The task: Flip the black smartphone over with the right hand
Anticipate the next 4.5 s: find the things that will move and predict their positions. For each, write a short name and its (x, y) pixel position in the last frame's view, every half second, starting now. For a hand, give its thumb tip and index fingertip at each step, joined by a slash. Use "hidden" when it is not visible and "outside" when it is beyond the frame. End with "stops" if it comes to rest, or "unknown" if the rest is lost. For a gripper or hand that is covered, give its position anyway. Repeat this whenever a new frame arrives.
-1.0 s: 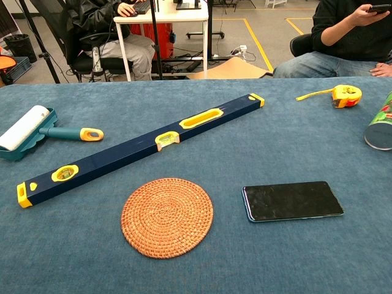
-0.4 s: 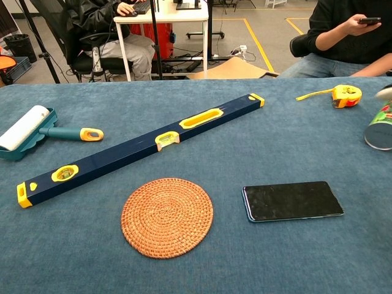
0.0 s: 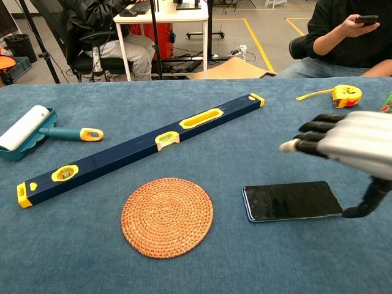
black smartphone with light blue back: (292, 201) (292, 201) (292, 200) (286, 198) (271, 177) (258, 147) (256, 144) (263, 146) (287, 169) (298, 183)
five-fingered robot hand: (344, 214)/(281, 148) (283, 230)/(231, 179) (292, 223)/(244, 180) (286, 221)/(241, 176) (266, 195)/(237, 145) (250, 156)/(244, 106) (250, 143)/(261, 101) (260, 141)/(273, 103) (295, 113)/(310, 71) (339, 105)/(347, 31)

